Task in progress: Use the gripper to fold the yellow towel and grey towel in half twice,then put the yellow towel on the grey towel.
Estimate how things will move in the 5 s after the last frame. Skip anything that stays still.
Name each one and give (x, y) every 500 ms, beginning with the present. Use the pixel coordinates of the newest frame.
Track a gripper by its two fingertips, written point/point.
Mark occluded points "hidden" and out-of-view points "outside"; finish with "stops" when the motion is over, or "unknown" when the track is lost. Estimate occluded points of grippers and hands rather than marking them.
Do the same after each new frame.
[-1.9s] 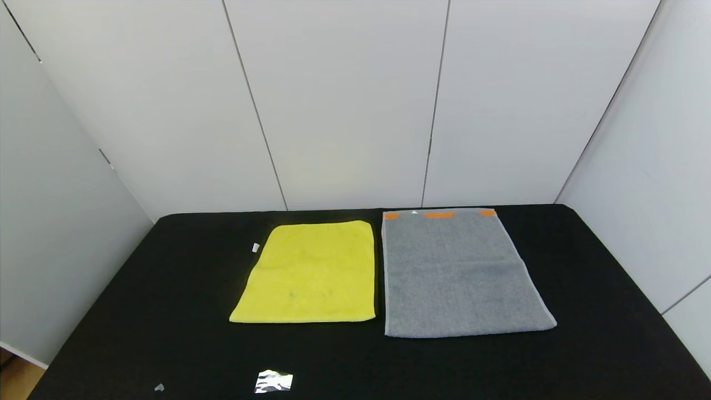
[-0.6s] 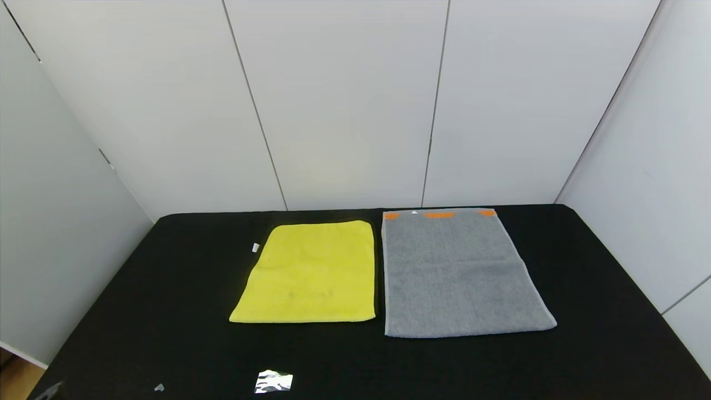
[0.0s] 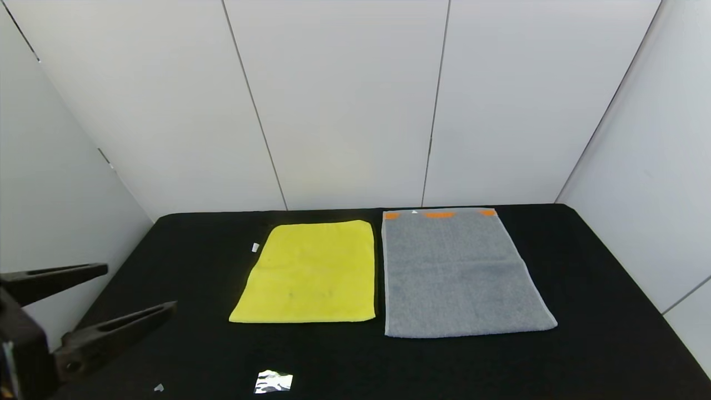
robot's left gripper: (109, 269)/(174, 302) (243, 253)/(296, 291) (326, 273)/(373, 317) (364, 291)/(405, 337) (381, 301)/(418, 346) (379, 301)/(414, 344) (381, 305)/(415, 346) (383, 308)/(417, 347) (384, 307)/(414, 341) (393, 318)/(398, 323) (395, 319)/(397, 321)
robot's right gripper: outside (649, 288)/outside (603, 301)/(663, 295) (584, 321)/(635, 309) (571, 335)/(615, 318) (555, 337)/(596, 321) (541, 336)/(581, 321) (540, 337)/(580, 322) (539, 337)/(579, 322) (539, 337)/(579, 323) (534, 335)/(573, 320)

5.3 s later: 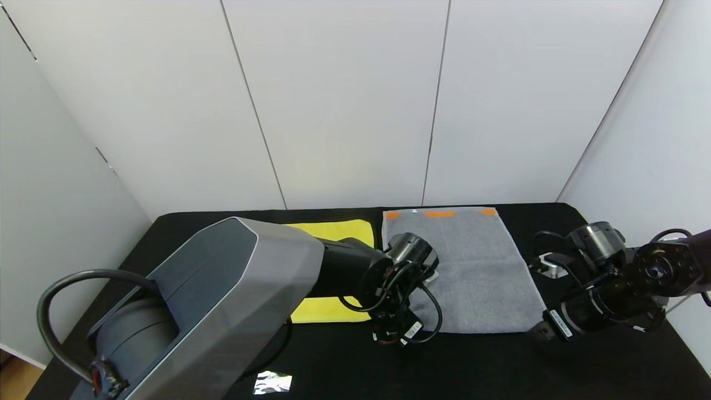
grey towel with orange marks: (460, 274) (460, 274) (460, 274) (459, 273) (459, 275) (458, 281) (458, 287) (458, 294) (459, 300) (459, 302) (456, 296)
robot's left gripper: (394, 320)/(396, 322) (394, 319)/(396, 321) (394, 318)/(396, 321) (394, 318)/(396, 320) (394, 316)/(396, 319) (388, 325)/(390, 327) (383, 336)/(386, 339) (368, 350)/(370, 353) (360, 368)/(363, 371) (375, 322)/(378, 325) (378, 294)/(381, 296)
robot's right gripper: (531, 337)/(569, 321) (527, 339)/(563, 322) (523, 335)/(558, 318) (532, 329)/(547, 322) (539, 325)/(542, 324) (548, 335)/(550, 334) (558, 347)/(560, 345) (577, 375)/(580, 373) (582, 385)/(585, 383) (572, 347)/(575, 346) (548, 316)/(551, 316)

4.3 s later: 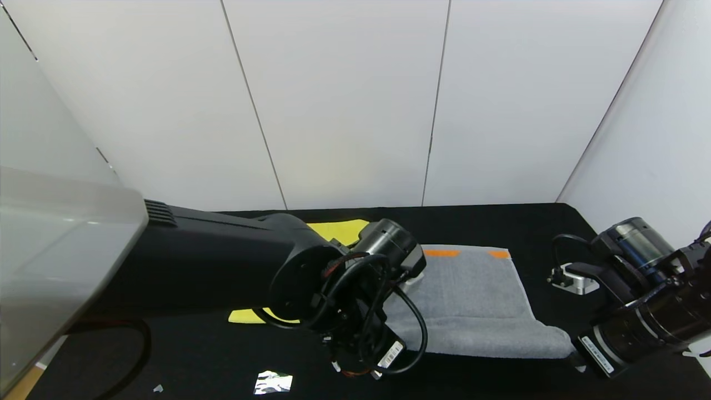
grey towel with orange marks: (460, 304) (457, 298) (454, 292) (451, 287) stops
robot's left gripper: (370, 338)/(372, 341) (378, 302)/(381, 304) (380, 281)/(383, 282) (381, 270)/(384, 272) (371, 265)/(396, 278) (362, 262)/(398, 280) (352, 259)/(393, 280) (347, 258)/(389, 280) (342, 260)/(384, 282) stops
robot's right gripper: (575, 361)/(578, 359) (556, 323)/(560, 322) (537, 304)/(540, 304) (533, 293)/(535, 292) (514, 288)/(538, 286) (510, 292)/(547, 291) (508, 298)/(554, 307) (503, 303)/(551, 318) (497, 306)/(544, 321) (493, 305)/(539, 319) (498, 307)/(530, 316)

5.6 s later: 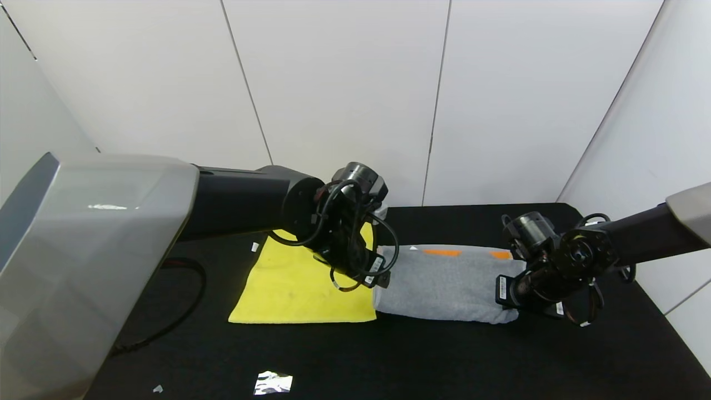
grey towel with orange marks: (452, 284) (462, 288) (461, 288) (459, 288) (452, 288) (441, 290) (436, 292) stops
robot's left gripper: (338, 260)/(382, 283) (333, 256)/(377, 278) (325, 250)/(370, 272) (309, 249)/(355, 270) (284, 253)/(333, 275) (269, 255)/(320, 277) (266, 258)/(316, 280) (265, 259)/(316, 281) (265, 261)/(316, 283) stops
robot's right gripper: (509, 310)/(514, 311) (524, 310)/(530, 310) (548, 303)/(554, 303) (524, 291)/(530, 291) (486, 281)/(492, 280) (452, 288)/(458, 287) (432, 307)/(437, 306) (414, 313)/(442, 308) (407, 306)/(447, 300) (414, 294)/(460, 288) (410, 300)/(457, 293)

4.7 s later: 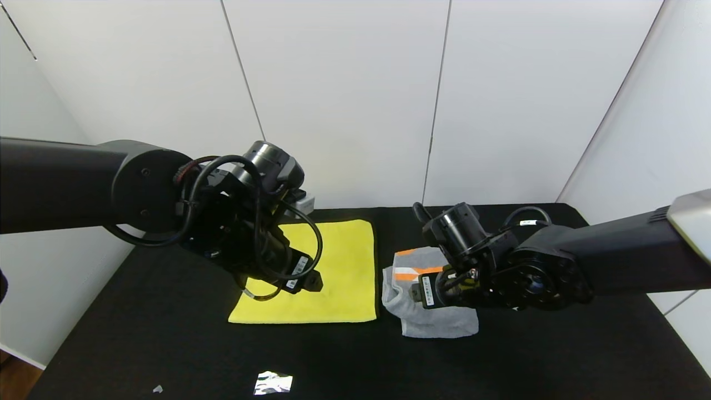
robot's left gripper: (264, 263)/(315, 286) (262, 264)/(313, 287) (259, 267)/(310, 290) (256, 268)/(308, 292) (248, 263)/(297, 291) (222, 258)/(263, 293) (207, 270)/(247, 303) (202, 284)/(239, 314) (205, 293)/(240, 322) (210, 298)/(244, 327) (216, 298)/(248, 327)
robot's right gripper: (415, 293)/(461, 287) (408, 305)/(455, 297) (399, 320)/(447, 309) (395, 327)/(442, 314) (399, 333)/(444, 308) (396, 315)/(439, 286) (379, 303)/(423, 274) (356, 308)/(399, 277) (347, 318)/(388, 286) (347, 326)/(387, 295) (347, 338)/(386, 306)

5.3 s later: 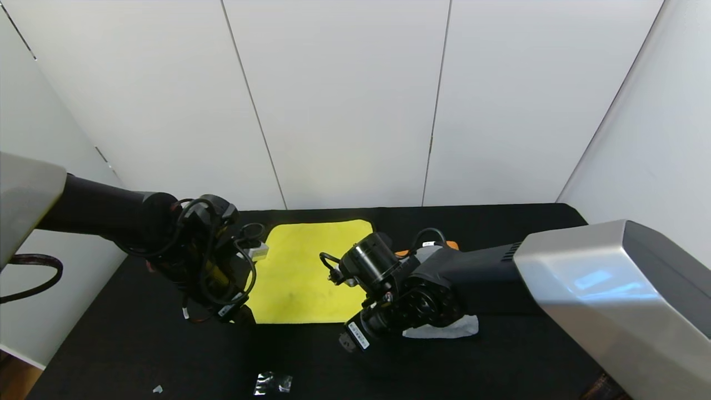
robot's right gripper: (347, 340)/(385, 308) (341, 334)/(379, 303) (344, 330)/(381, 300) (346, 328)/(383, 300) (345, 327)/(382, 301) (351, 321)/(375, 305) (362, 313)/(365, 311) stops

